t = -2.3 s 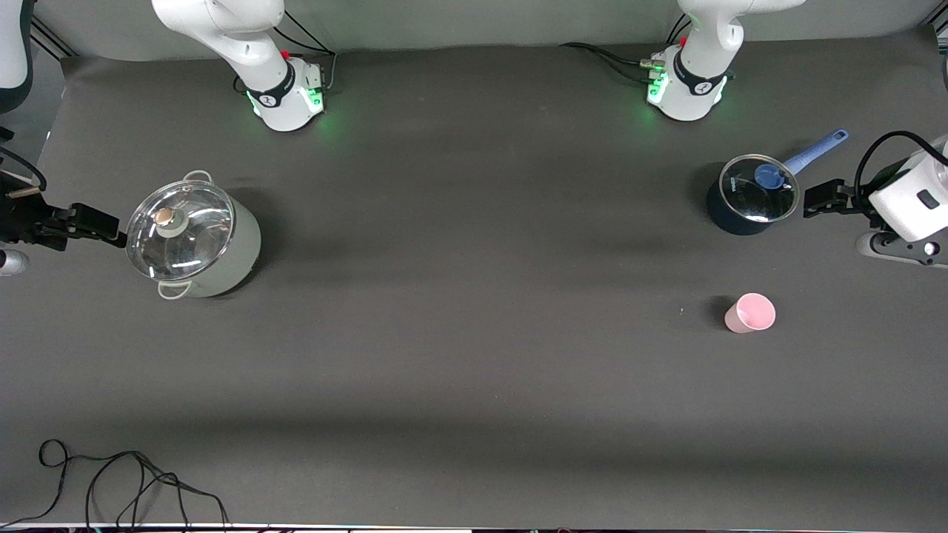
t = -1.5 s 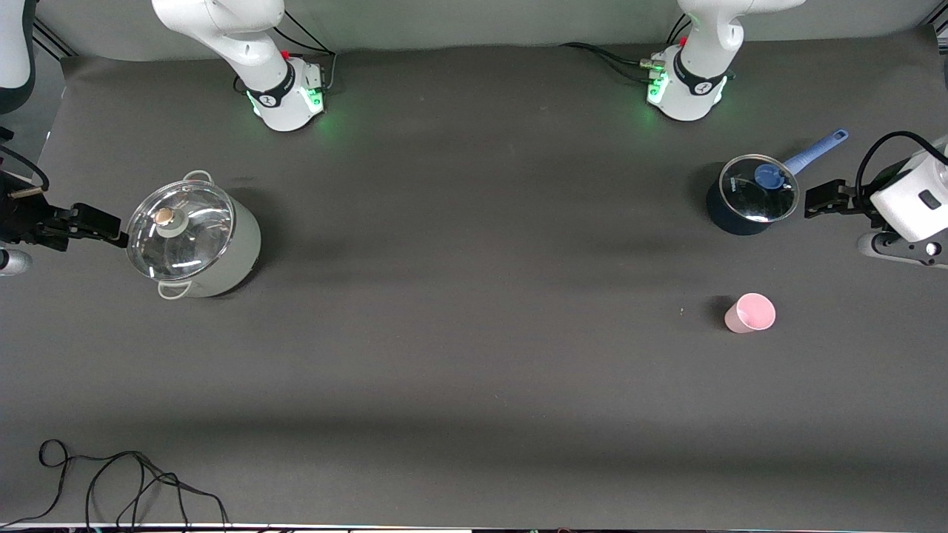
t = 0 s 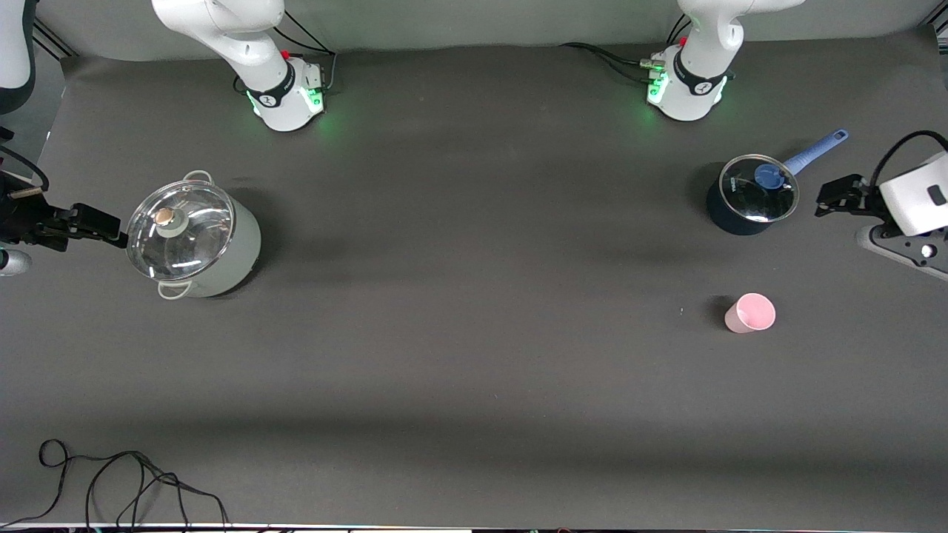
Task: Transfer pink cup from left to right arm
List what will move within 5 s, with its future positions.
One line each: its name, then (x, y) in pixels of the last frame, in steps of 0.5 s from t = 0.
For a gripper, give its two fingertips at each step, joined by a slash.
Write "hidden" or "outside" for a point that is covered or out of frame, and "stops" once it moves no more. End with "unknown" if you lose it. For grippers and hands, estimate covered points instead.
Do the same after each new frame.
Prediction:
pink cup: (749, 312) (749, 312) (749, 312) (749, 312) (749, 312) (749, 312) (749, 312) (747, 312) (740, 316) (717, 324) (652, 341)
robot's left gripper: (820, 212)/(878, 235) (838, 235)/(880, 280) (853, 262)/(869, 311) (817, 294)/(826, 338) (788, 293)/(797, 331) (763, 291)/(774, 329) (754, 292)/(764, 330) (735, 295)/(744, 333) (718, 306)/(726, 340) (705, 311)/(710, 338) (637, 332)/(642, 360)

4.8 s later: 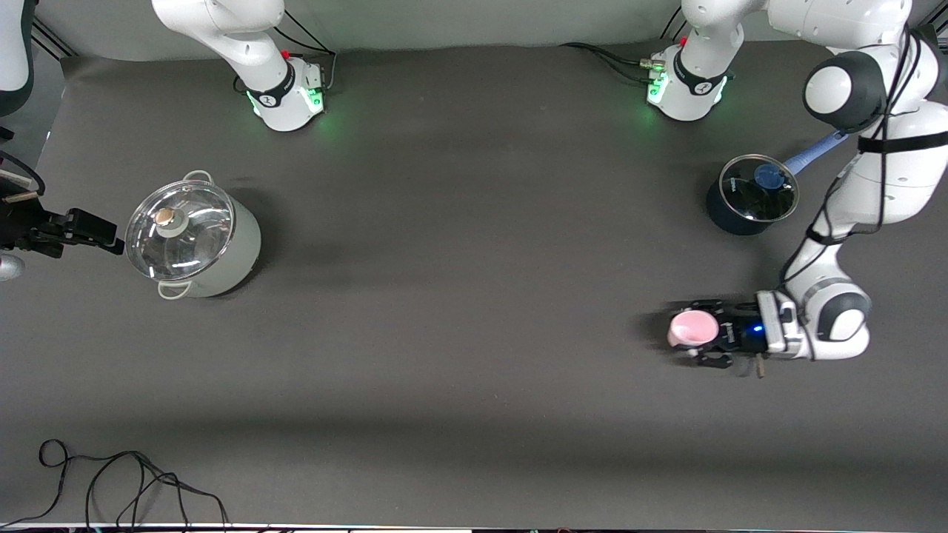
pink cup: (692, 329) (589, 360) (514, 360) (424, 331) (367, 299) (344, 282) stops
robot's left gripper: (670, 319)/(674, 346) (566, 353)/(573, 383) (491, 356)/(500, 387) (407, 326)/(419, 360) (337, 286)/(353, 319) (323, 278)/(338, 309) stops
robot's right gripper: (64, 252)/(120, 249) (68, 240)/(116, 256) (114, 211)/(148, 244) (182, 187)/(216, 221) (236, 171)/(266, 210) (249, 173)/(276, 214) (282, 214)/(309, 256) (296, 234)/(322, 277) (304, 248)/(329, 290) (315, 249)/(338, 289) (328, 267)/(332, 274)

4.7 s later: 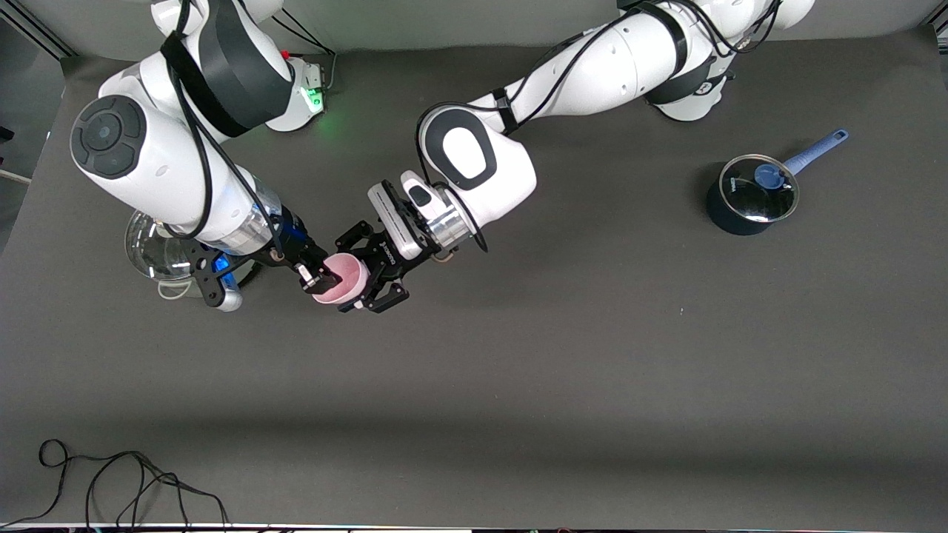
pink cup: (341, 280) (341, 281) (330, 295) (272, 319) (145, 343) (87, 329) (103, 344) (145, 371) (169, 384) (181, 386) (186, 386)
robot's left gripper: (322, 279)/(338, 310) (323, 280)/(339, 312) (330, 280)/(353, 325) (383, 325)/(403, 371) (486, 321)/(489, 367) (640, 298)/(629, 339) (742, 261)/(723, 302) (832, 221)/(822, 273) (858, 197)/(889, 247) (819, 205)/(873, 230) (792, 201)/(845, 216)
robot's right gripper: (322, 258)/(337, 283) (329, 269)/(330, 271) (322, 275)/(322, 276) (265, 301)/(265, 302) (130, 328)/(130, 329) (33, 322)/(34, 322) (88, 341)/(89, 341) (121, 378)/(122, 378) (153, 387)/(154, 387) (164, 388)/(165, 388) (166, 388)/(168, 388)

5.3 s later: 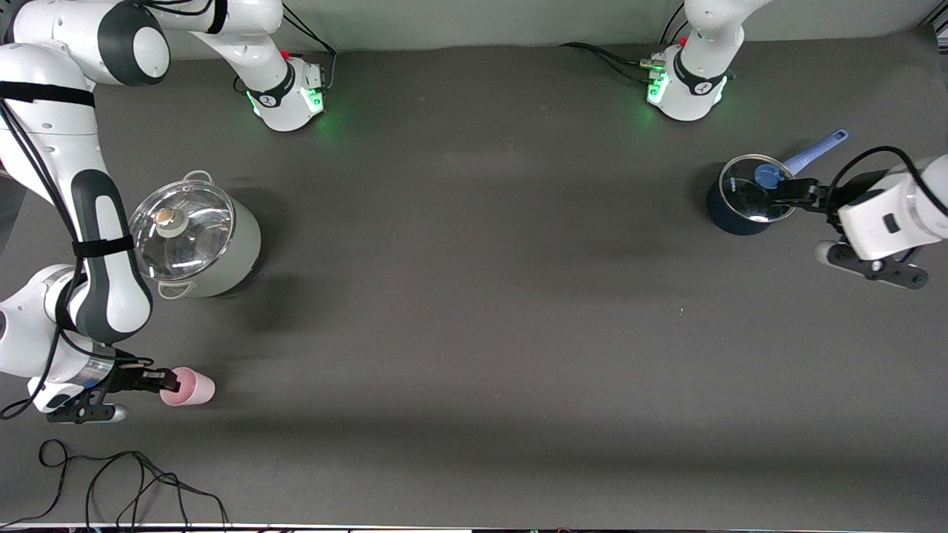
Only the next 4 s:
robot's left gripper: (776, 199)/(828, 216) (792, 197)/(845, 220) (793, 203)/(847, 230) (780, 211)/(840, 234) (842, 214)/(908, 227) (806, 213)/(870, 224) (805, 221)/(872, 232) stops
robot's right gripper: (158, 388)/(176, 387) (123, 376)/(162, 374) (66, 329)/(112, 326) (54, 267)/(108, 262) (63, 242)/(115, 239) (74, 244)/(126, 244) (60, 245)/(114, 244) (61, 242)/(116, 241) (58, 241)/(114, 236)

